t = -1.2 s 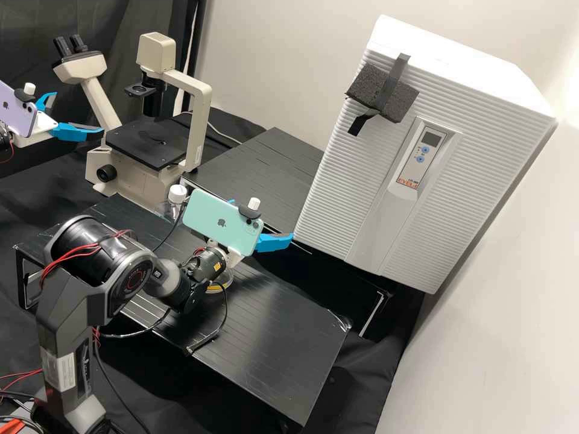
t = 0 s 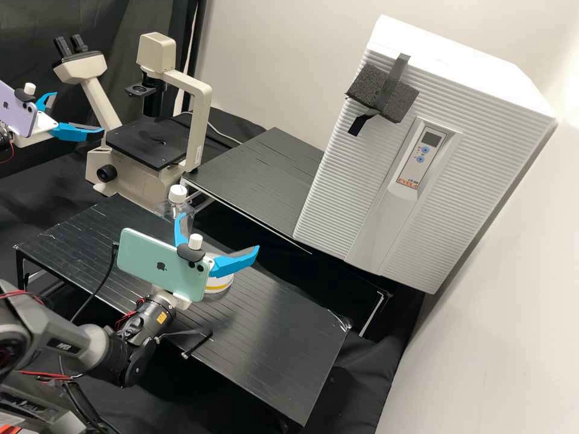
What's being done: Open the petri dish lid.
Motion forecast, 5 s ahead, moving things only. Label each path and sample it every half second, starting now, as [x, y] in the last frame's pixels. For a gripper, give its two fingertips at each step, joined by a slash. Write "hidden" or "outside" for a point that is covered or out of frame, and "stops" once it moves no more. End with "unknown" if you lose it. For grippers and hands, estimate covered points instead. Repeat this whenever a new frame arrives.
clear petri dish lid: [209, 269] [209, 269] [209, 269] [209, 269] [209, 269] [209, 269] [209, 268] [209, 267] [210, 265] [212, 262] [243, 277]
robot's right gripper: [252, 255]/[183, 223] [238, 256]/[165, 234] [241, 267]/[170, 242] [246, 275]/[177, 248] [252, 280]/[183, 251] [251, 283]/[183, 253] [243, 274]/[192, 252] [239, 272]/[188, 251] [240, 271]/[189, 250] [241, 269]/[189, 246] [273, 300]/[230, 262]

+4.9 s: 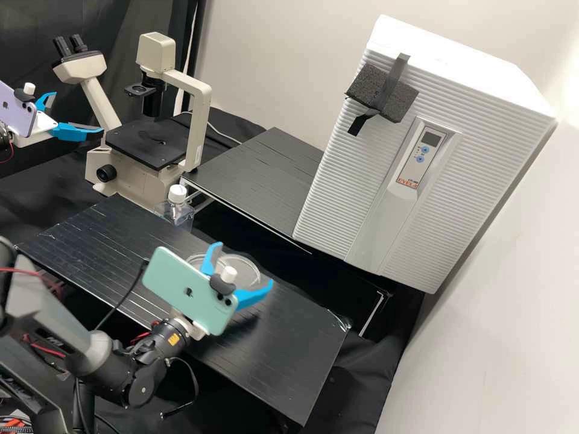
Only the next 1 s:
clear petri dish lid: [237, 272] [268, 297] [277, 308]
robot's right gripper: [264, 285]/[217, 251] [293, 321]/[253, 280] [307, 338]/[255, 282]

